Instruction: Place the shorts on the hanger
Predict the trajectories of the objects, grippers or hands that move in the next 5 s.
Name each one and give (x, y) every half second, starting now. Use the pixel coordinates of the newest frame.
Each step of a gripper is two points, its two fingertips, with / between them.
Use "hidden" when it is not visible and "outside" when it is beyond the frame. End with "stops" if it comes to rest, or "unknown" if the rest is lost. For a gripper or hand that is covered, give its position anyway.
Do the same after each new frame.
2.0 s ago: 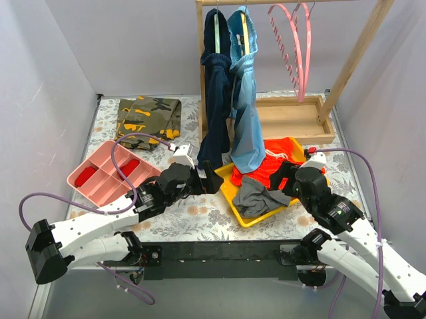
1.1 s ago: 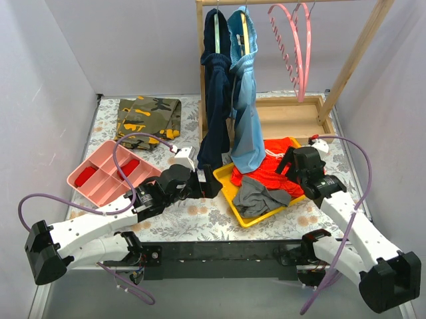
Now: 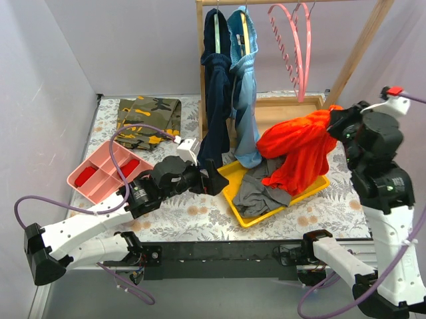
orange shorts: (300, 148) (303, 150) (271, 174) (263, 177) (263, 177) (262, 164) (254, 141) (234, 155) (221, 180) (222, 188) (222, 187)
robot's left gripper: (207, 177)/(228, 181) (199, 162)/(223, 163) (194, 163)/(216, 164) (218, 181)/(233, 187) (226, 185)/(236, 189) (231, 181)/(232, 182) (205, 119)/(207, 119) (170, 87)/(172, 87) (188, 137)/(190, 137) (199, 181)/(201, 181) (208, 173)/(210, 173)
robot's right gripper: (335, 111)/(335, 111) (293, 99)/(293, 99) (228, 206)/(232, 205) (252, 197)/(262, 196) (248, 193)/(264, 193) (259, 198)/(259, 198) (309, 143)/(309, 143) (307, 94)/(307, 94) (268, 132)/(268, 132) (252, 174)/(264, 172) (288, 54)/(308, 53)

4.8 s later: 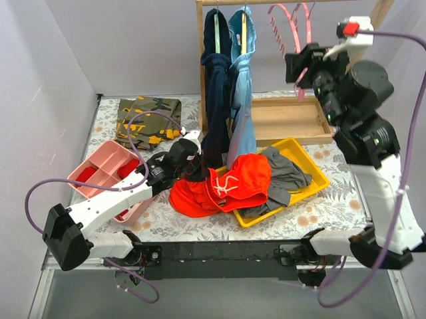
pink hanger: (288, 50) (288, 50) (288, 50) (288, 50) (291, 47) (300, 48) (308, 49) (301, 51) (300, 49) (300, 54) (307, 91)
pink hanger: (302, 50) (302, 50) (302, 50) (302, 49) (304, 49) (311, 49) (318, 49) (316, 50) (317, 50) (317, 50) (314, 50)
robot's right gripper: (288, 54)/(308, 53) (303, 36)/(320, 36) (293, 32)/(308, 31) (287, 43)/(301, 42) (295, 56)/(304, 56) (308, 57)/(311, 57) (315, 56)/(318, 56) (311, 52)/(314, 51) (312, 49)/(315, 49) (315, 58)/(318, 57) (322, 109)/(325, 109)

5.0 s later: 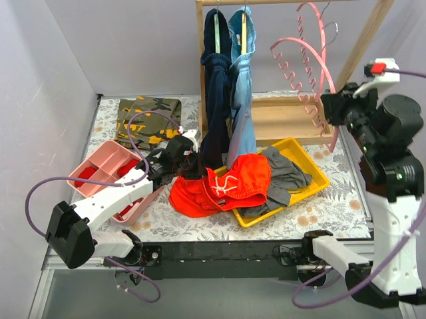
pink hanger: (308, 88) (293, 150) (278, 173) (264, 181) (258, 178) (247, 179) (232, 182) (226, 181) (218, 178) stops
robot's left gripper: (205, 173)/(207, 173) (196, 170)/(198, 169) (193, 167)/(195, 167) (193, 167)/(195, 167) (190, 168)/(192, 168) (193, 163)/(195, 163) (195, 161)/(197, 161) (195, 159)/(197, 160) (194, 163)/(196, 163) (192, 159)/(203, 163) (200, 153)/(213, 161)
robot's right gripper: (324, 94)/(327, 94) (308, 153)/(310, 152) (298, 177)/(300, 175) (278, 179)/(280, 178) (272, 176)/(274, 175) (268, 175)/(270, 174) (255, 180)/(257, 179) (247, 181)/(248, 179) (235, 179)/(237, 178) (230, 182)/(232, 181) (229, 182)/(231, 180)

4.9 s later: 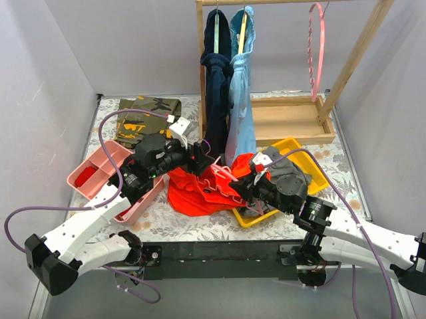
orange shorts: (216, 184) (216, 184) (215, 184) (215, 184) (214, 184) (214, 183) (209, 177) (206, 171) (205, 169) (206, 165) (205, 152)
pink hanger: (215, 177) (214, 177) (213, 178) (213, 179) (212, 179) (212, 178) (210, 167) (207, 158) (205, 156) (203, 147) (195, 132)
robot's left gripper: (202, 151)/(214, 160) (211, 155)/(213, 156) (207, 155)/(209, 156) (207, 156)/(209, 157) (207, 156)/(209, 158) (206, 155)/(208, 157) (202, 140)/(204, 141) (194, 128)/(196, 129) (191, 126)/(193, 127) (188, 119)/(191, 120) (179, 101)/(181, 101)
robot's right gripper: (229, 182)/(231, 180) (229, 182)/(230, 180) (241, 175)/(256, 164) (245, 178)/(259, 174) (240, 197)/(251, 190) (244, 194)/(248, 192) (254, 182)/(254, 182) (257, 177)/(257, 177) (258, 178)/(258, 178) (257, 169)/(257, 169) (226, 151)/(226, 151)

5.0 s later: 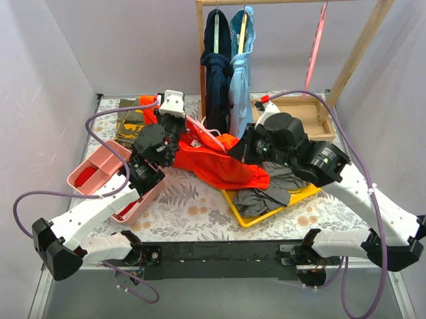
orange shorts: (205, 150) (202, 141) (198, 142) (198, 152) (194, 157) (196, 147) (197, 140) (201, 158) (206, 176) (209, 180) (212, 181)
pink hanger: (194, 131) (187, 113) (188, 119) (186, 132) (187, 133) (184, 125) (186, 120) (190, 142) (194, 163) (199, 167) (203, 167)
robot's left gripper: (179, 101)/(182, 102) (173, 84)/(176, 85) (183, 97)/(185, 98) (173, 110)/(176, 110) (167, 110)/(169, 110) (179, 101)/(182, 101) (184, 91)/(186, 92) (200, 135)/(202, 136) (198, 140)/(199, 141) (203, 143)/(204, 144) (208, 142)/(211, 144)
robot's right gripper: (229, 152)/(229, 152) (222, 118)/(222, 118) (224, 99)/(224, 99) (224, 114)/(224, 114) (231, 122)/(231, 122) (210, 110)/(210, 110) (230, 105)/(230, 105) (234, 150)/(248, 135) (252, 172)/(266, 150) (235, 184)/(244, 163) (240, 179)/(242, 176)

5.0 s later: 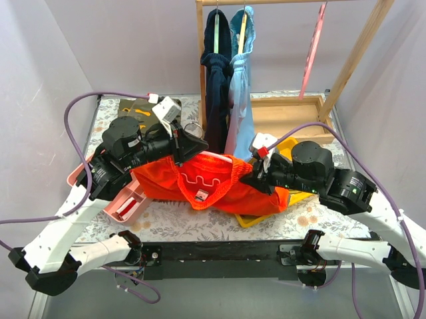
orange shorts: (211, 181) (224, 182) (236, 182) (265, 175) (286, 169) (301, 166) (300, 161) (286, 153) (284, 141) (276, 125) (274, 113)
pink hanger: (202, 167) (225, 167) (248, 166) (283, 155) (309, 145) (321, 136) (314, 126) (298, 112) (297, 92) (279, 69) (280, 53)
robot's left gripper: (207, 143)/(208, 144) (206, 126)/(221, 143) (181, 108)/(205, 116) (183, 116)/(203, 114) (207, 141)/(217, 140) (238, 158)/(249, 159) (256, 162)/(268, 166) (239, 151)/(254, 155) (232, 150)/(248, 155) (221, 140)/(239, 146) (201, 142)/(221, 148)
robot's right gripper: (240, 178)/(241, 176) (256, 185)/(257, 182) (282, 189)/(284, 186) (317, 186)/(319, 184) (342, 183)/(344, 181) (347, 179)/(350, 178) (348, 170)/(351, 169) (294, 148)/(297, 147) (316, 133)/(319, 134) (284, 106)/(288, 106) (291, 87)/(294, 87)

